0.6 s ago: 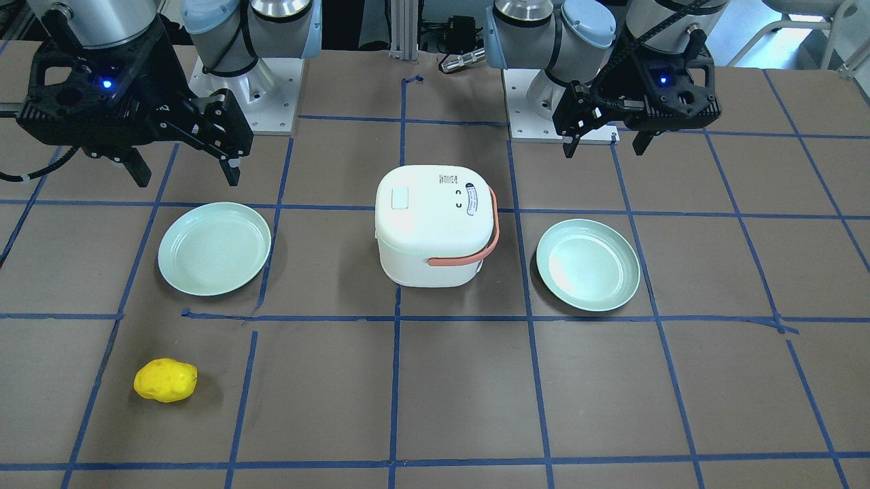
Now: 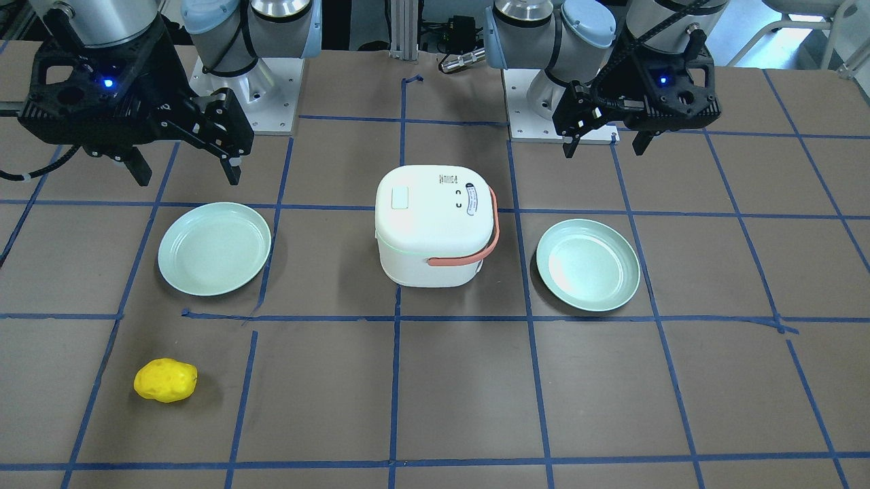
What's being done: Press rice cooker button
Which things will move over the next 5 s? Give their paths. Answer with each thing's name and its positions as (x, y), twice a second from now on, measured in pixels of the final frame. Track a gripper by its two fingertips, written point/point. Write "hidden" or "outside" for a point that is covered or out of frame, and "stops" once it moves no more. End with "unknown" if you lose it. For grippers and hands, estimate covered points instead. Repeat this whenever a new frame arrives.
robot's right gripper: (233, 179)/(150, 180) (241, 177)/(160, 175) (308, 166)/(235, 163) (382, 151)/(336, 150) (382, 162)/(382, 162) (391, 179)/(390, 179) (397, 188)/(397, 188) (399, 192)/(399, 192) stops

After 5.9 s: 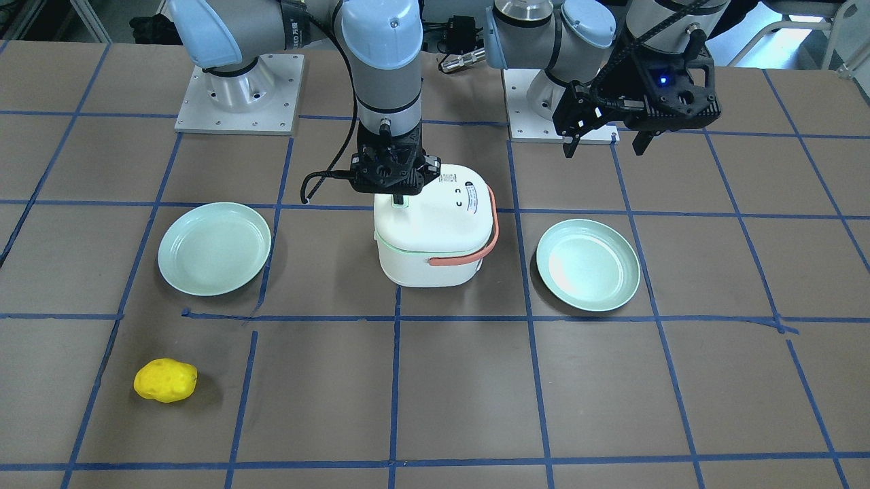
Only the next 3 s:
robot's right gripper: (398, 199)/(397, 199) (398, 180)/(354, 178) (332, 151)/(261, 148) (258, 165)/(176, 166) (237, 186)/(154, 182) (252, 189)/(174, 185) (251, 188)/(173, 184)

